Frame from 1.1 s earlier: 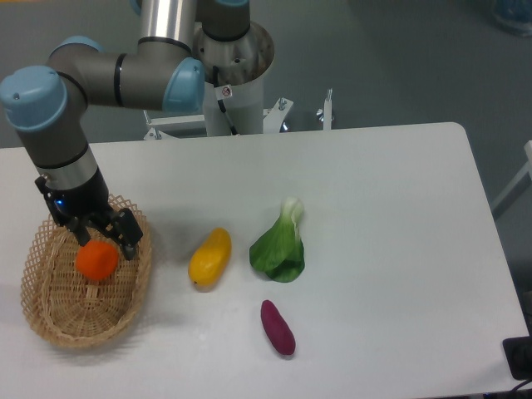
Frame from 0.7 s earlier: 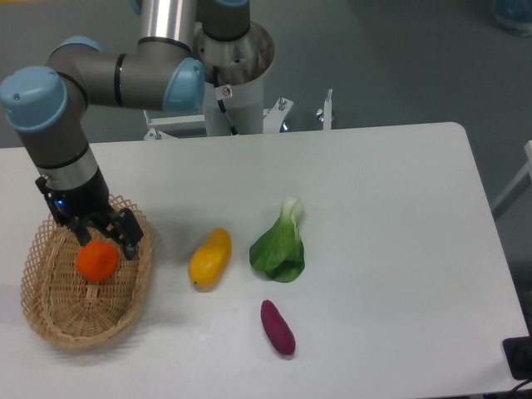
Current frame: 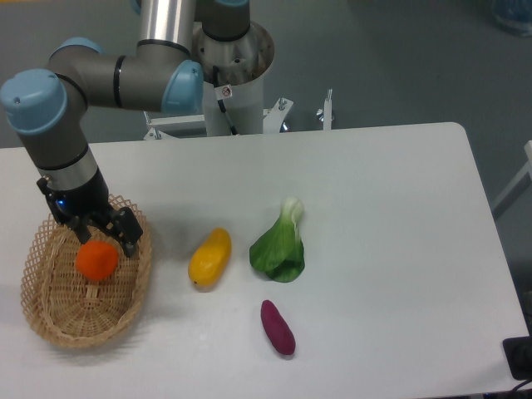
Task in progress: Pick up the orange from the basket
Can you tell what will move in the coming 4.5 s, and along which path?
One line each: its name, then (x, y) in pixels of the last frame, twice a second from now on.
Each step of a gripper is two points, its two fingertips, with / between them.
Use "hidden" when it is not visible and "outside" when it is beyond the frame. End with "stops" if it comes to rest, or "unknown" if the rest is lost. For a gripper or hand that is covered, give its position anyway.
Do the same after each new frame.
orange: (96, 260) (96, 260) (96, 260) (96, 260) (98, 260) (101, 261) (129, 265) (156, 268) (254, 257) (293, 252)
gripper: (131, 254)/(89, 241) (126, 251)/(84, 239) (122, 260)/(83, 245) (118, 262)/(81, 245) (115, 264)/(84, 250) (108, 263)/(90, 254) (91, 272)/(73, 264) (154, 269)/(133, 261) (280, 254)/(258, 245) (306, 251)/(283, 243)

